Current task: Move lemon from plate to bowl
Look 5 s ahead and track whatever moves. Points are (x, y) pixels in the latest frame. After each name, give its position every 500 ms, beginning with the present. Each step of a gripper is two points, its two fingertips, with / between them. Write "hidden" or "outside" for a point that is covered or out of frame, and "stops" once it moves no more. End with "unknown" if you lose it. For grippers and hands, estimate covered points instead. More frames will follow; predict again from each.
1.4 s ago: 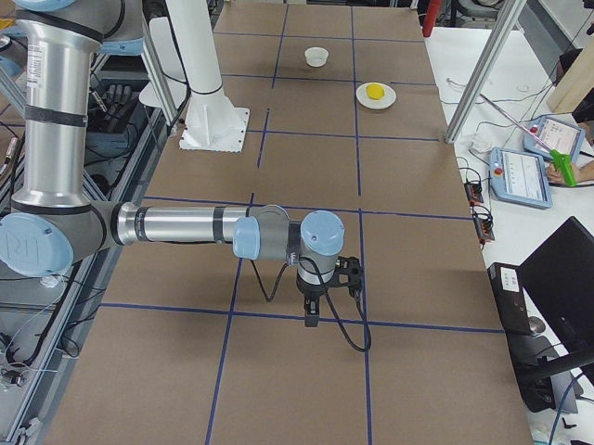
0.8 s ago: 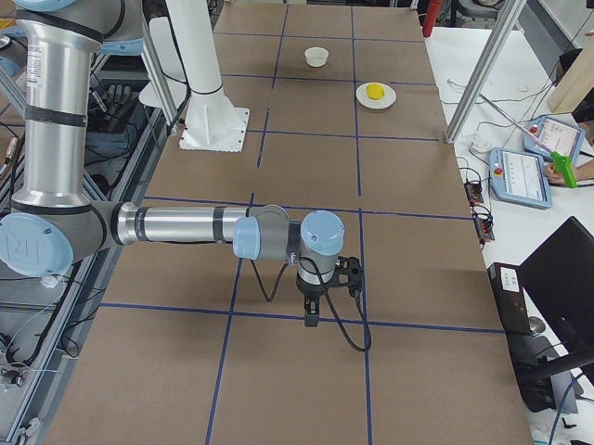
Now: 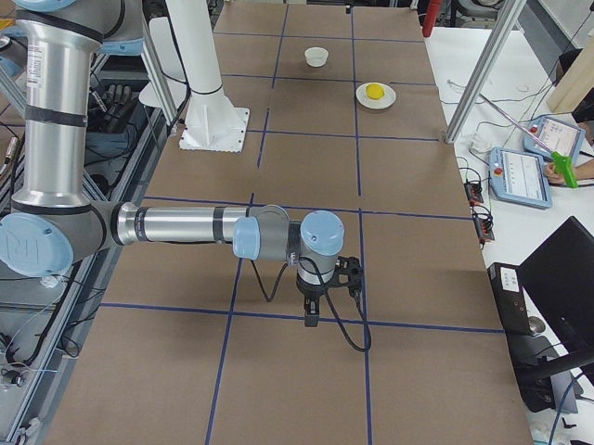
yellow lemon: (375, 91) (375, 91) (375, 91) (375, 91) (375, 91) (375, 91) (376, 90) (375, 81) (366, 67) (347, 57) (328, 48)
right gripper: (348, 13)/(348, 6) (359, 36)/(359, 29) (370, 59)/(369, 52) (378, 79)/(377, 71) (377, 90)/(376, 82) (378, 93)/(377, 85) (378, 95)/(377, 88) (377, 88)/(376, 81) (368, 73)/(367, 67) (349, 63)/(349, 57) (330, 52)/(330, 47)

